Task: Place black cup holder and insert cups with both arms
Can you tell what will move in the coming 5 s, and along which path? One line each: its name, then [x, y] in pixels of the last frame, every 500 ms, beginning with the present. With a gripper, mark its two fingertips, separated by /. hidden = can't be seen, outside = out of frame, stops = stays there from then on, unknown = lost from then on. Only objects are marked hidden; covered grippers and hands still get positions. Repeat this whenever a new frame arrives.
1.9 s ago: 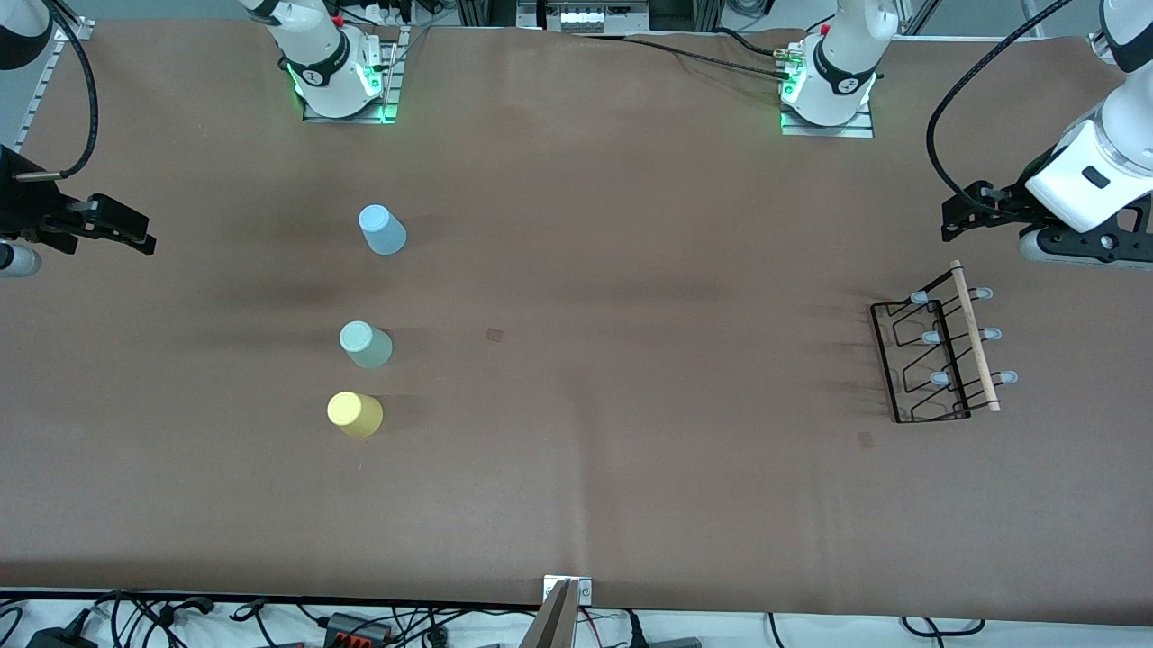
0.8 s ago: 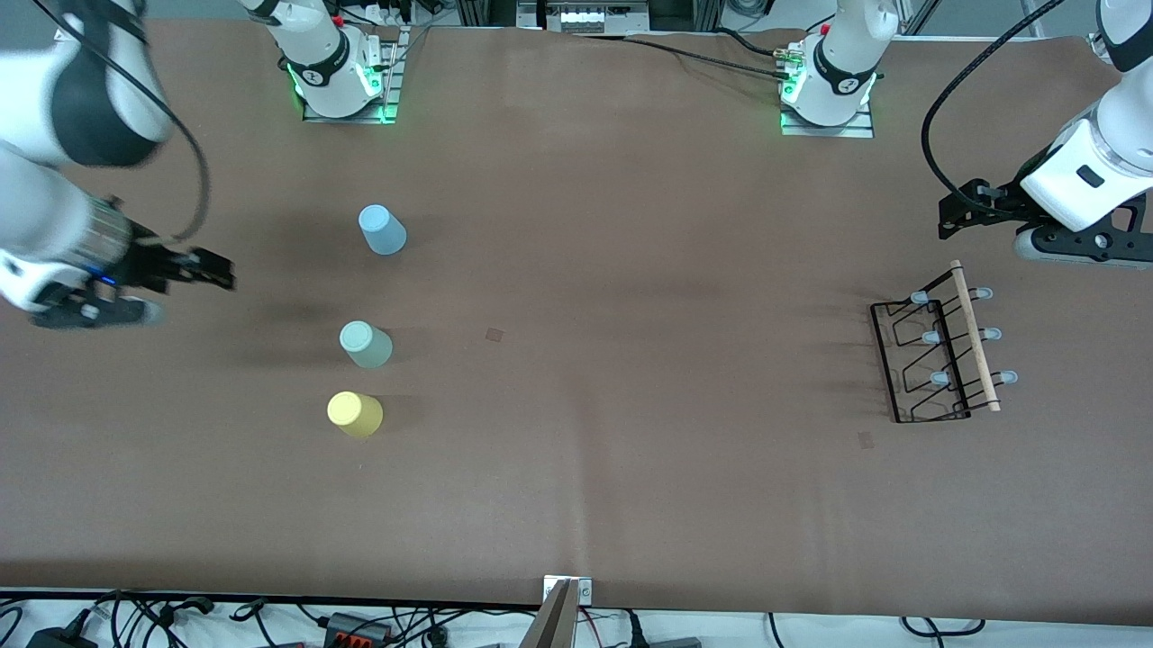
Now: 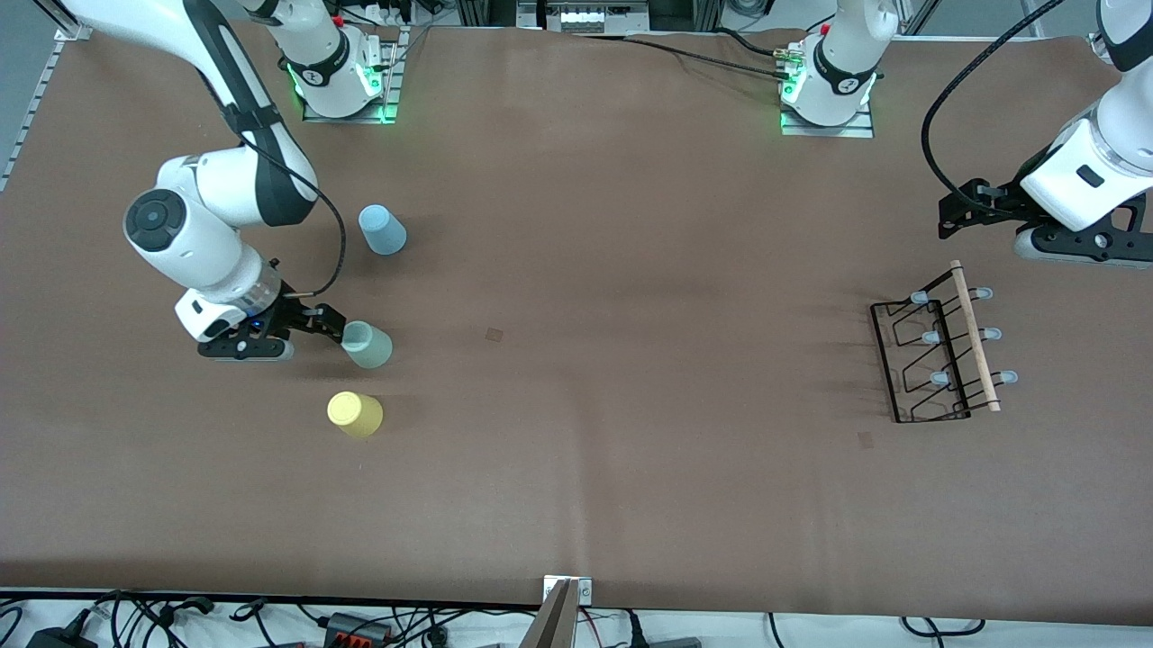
pale green cup: [366, 344] [366, 344] [366, 344] [365, 342] [364, 341] [353, 328] [327, 297] [312, 265] [306, 246] stops
black wire cup holder with wooden handle: [939, 349] [939, 349] [939, 349] [939, 349] [939, 349] [941, 346] [942, 339] [877, 325] [762, 316] [673, 303] [625, 294]
robot's left gripper: [943, 233]/[1014, 239] [932, 226]/[998, 230] [973, 287]/[1032, 283] [965, 331]/[1019, 326] [958, 331]/[990, 329] [964, 333]/[973, 333] [968, 325]/[978, 325] [909, 302]/[920, 303] [766, 289]/[776, 291] [661, 269]/[671, 270] [612, 267]/[625, 269]
robot's right gripper: [288, 339]/[338, 339] [313, 348]/[361, 346] [334, 345]/[381, 344] [341, 345]/[385, 345] [348, 344]/[381, 343] [329, 328]/[364, 328] [302, 293]/[341, 293] [275, 243]/[317, 243] stops

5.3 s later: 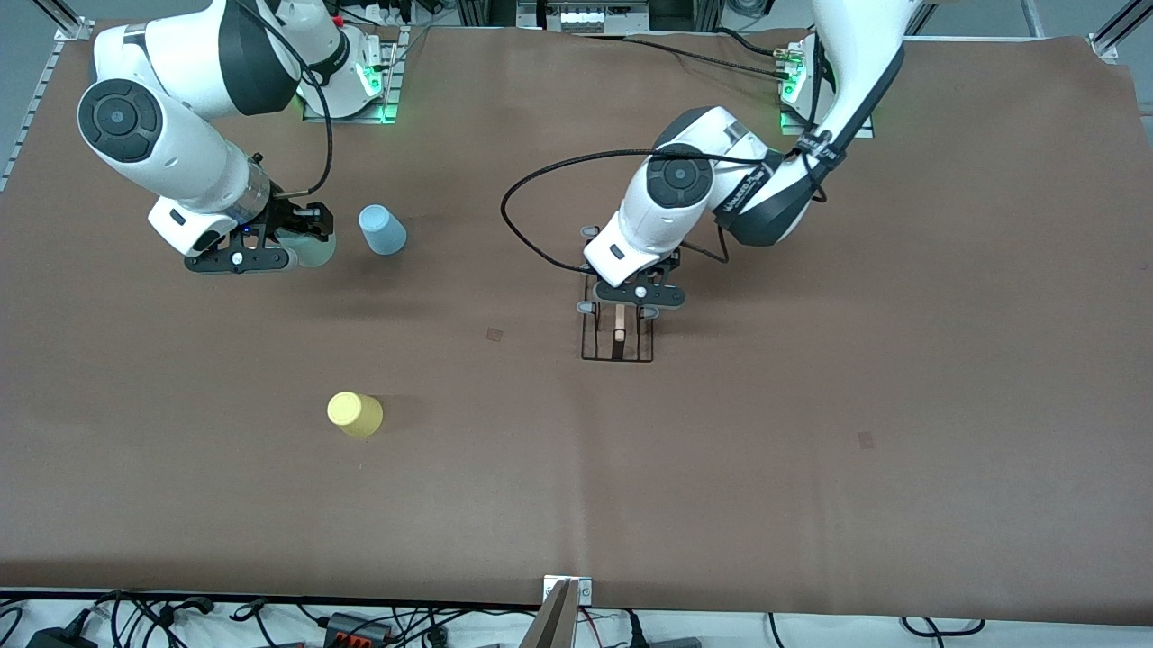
pale green cup: [308, 243] [395, 227] [483, 212] [567, 215] [578, 224] [585, 231] [585, 245] stops
robot's left gripper: [606, 269]/[639, 272] [699, 270]/[757, 276] [781, 284]/[843, 291] [845, 346]/[907, 347] [865, 366]/[926, 369] [866, 366]/[924, 371] [835, 364]/[889, 370] [839, 341]/[893, 348] [851, 338]/[907, 343] [850, 337]/[905, 343] [858, 315]/[914, 320]
robot's right gripper: [280, 238]/[322, 237] [333, 226]/[373, 229] [466, 198]/[502, 212] [550, 203]/[583, 218] [563, 214]/[595, 228] [570, 215]/[602, 228] [544, 219]/[590, 238] [352, 279]/[408, 289] [280, 369]/[334, 365] [312, 410]/[361, 404] [323, 415]/[365, 409]

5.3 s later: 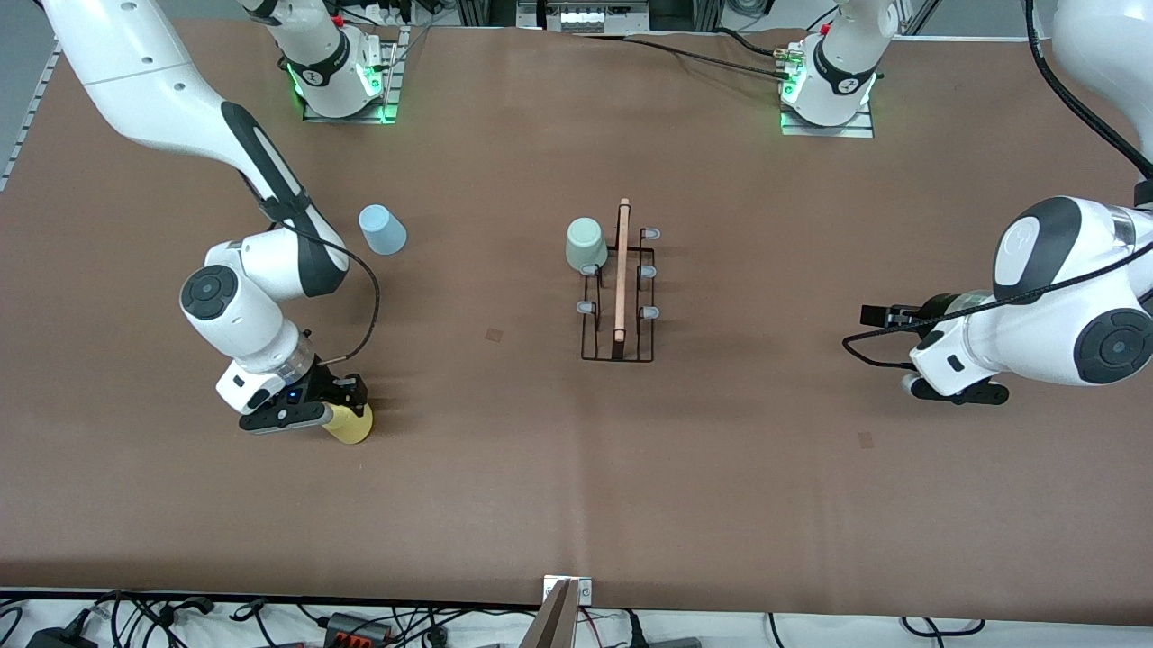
yellow cup: [348, 419] [397, 348] [501, 300] [577, 299] [585, 307] [588, 314] stops
robot's left gripper: [866, 313]/[922, 317] [858, 313]/[914, 318] [854, 327]/[910, 334] [852, 328]/[909, 335] [874, 336]/[931, 341] [880, 338]/[937, 341] [942, 325]/[1007, 326] [974, 286]/[1048, 281] [981, 246]/[1057, 240] stops
robot's right gripper: [323, 419]/[358, 413] [330, 347]/[372, 346] [495, 277]/[533, 286] [558, 293]/[595, 301] [556, 296]/[600, 305] [500, 315]/[553, 330] [236, 312]/[294, 332] [29, 238]/[98, 252] [46, 213]/[118, 221] [45, 221]/[119, 228] [37, 214]/[113, 221]

